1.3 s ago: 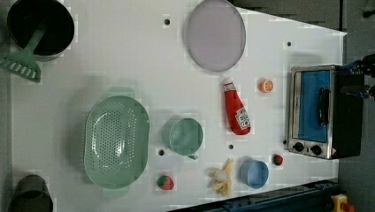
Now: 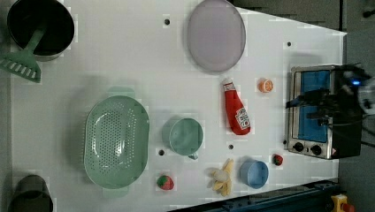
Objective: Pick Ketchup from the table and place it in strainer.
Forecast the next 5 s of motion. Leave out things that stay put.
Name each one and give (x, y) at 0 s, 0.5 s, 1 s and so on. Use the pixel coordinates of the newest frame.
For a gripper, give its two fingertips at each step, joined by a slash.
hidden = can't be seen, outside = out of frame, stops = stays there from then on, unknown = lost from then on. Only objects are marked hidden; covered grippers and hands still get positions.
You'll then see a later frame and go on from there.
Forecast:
red ketchup bottle: (236, 109) (236, 109) (236, 109) (236, 109) (253, 104) (288, 94) (293, 92) (205, 119) (133, 142) (112, 143) (111, 143)
robot gripper: (286, 105)/(307, 116) (264, 109)/(287, 113) (242, 114)/(265, 113) (229, 119)/(247, 118) (241, 117)/(257, 116) (272, 108)/(289, 108) (274, 107)/(293, 109) (186, 136)/(204, 139) (121, 158)/(138, 160) (153, 140)/(172, 142) (262, 102)/(279, 120)

